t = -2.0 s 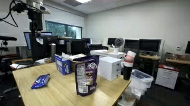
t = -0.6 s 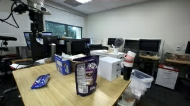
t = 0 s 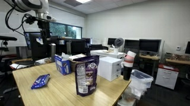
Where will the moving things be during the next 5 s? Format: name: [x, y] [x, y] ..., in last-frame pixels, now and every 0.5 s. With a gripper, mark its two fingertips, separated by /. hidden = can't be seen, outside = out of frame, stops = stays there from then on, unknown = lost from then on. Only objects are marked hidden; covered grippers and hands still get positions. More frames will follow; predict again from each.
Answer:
gripper: [48, 43]/[45, 43] [49, 46]/[48, 47] [51, 47]/[50, 48] [53, 48]/[52, 48] [56, 49]/[54, 49] [60, 50]/[56, 50] [61, 50]/[58, 50] [63, 51]/[59, 51] [63, 51]/[60, 51] [64, 51]/[61, 51] [65, 52]/[62, 51]

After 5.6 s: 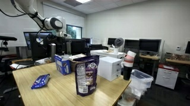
gripper: [63, 55]/[60, 54] [61, 57]/[59, 56] [58, 57]/[57, 56] [59, 55]/[58, 54] [61, 55]/[60, 54] [60, 56]/[59, 55] [60, 58]/[58, 57] [61, 57]/[60, 56] [62, 54]/[60, 53] [61, 55]/[60, 54] [61, 57]/[60, 56]

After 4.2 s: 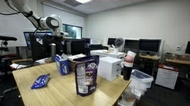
gripper: [62, 54]/[60, 53] [61, 56]/[60, 55] [61, 58]/[59, 57] [60, 60]/[59, 58] [60, 61]/[59, 59] [60, 61]/[58, 59] [60, 60]/[58, 59] [61, 59]/[59, 58] [61, 58]/[59, 57] [61, 60]/[60, 59] [61, 61]/[59, 60]

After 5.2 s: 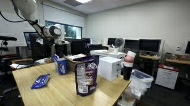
blue cookie box: [60, 64] [58, 64] [57, 64] [57, 64] [58, 64] [58, 64] [57, 64] stops
gripper: [60, 62]/[59, 60] [58, 63]/[56, 61] [55, 63]/[53, 62] [56, 63]/[55, 62] [57, 63]/[56, 63] [57, 63]/[56, 63] [56, 62]/[56, 61] [55, 61]/[55, 59] [56, 61]/[56, 59] [55, 64]/[55, 62] [53, 66]/[53, 64]

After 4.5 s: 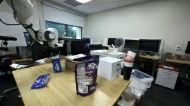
blue cookie box: [56, 64] [56, 64] [55, 64] [54, 63] [52, 63] [51, 55] [47, 52] [49, 50] [54, 48] [57, 48] [52, 51]
gripper: [55, 64]/[55, 62] [53, 66]/[53, 64] [53, 66]/[53, 64] [53, 66]/[53, 65] [52, 64]/[52, 63] [50, 57]/[50, 56] [46, 53]/[46, 52] [47, 51]/[47, 50] [53, 51]/[53, 51] [58, 51]/[58, 51] [56, 52]/[56, 53]

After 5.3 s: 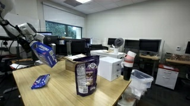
blue cookie box: [44, 54] [27, 62] [32, 60] [49, 54] [64, 52] [72, 52] [70, 54] [68, 57] [65, 59] [57, 63] [54, 64]
gripper: [44, 55]/[45, 56] [26, 60]/[26, 62] [31, 60]/[32, 62] [50, 53]/[51, 54] [65, 53]/[65, 54] [72, 54]/[72, 55] [70, 56]/[69, 57] [67, 58]/[67, 58] [64, 60]/[64, 61] [56, 65]/[56, 66] [53, 66]/[53, 67]

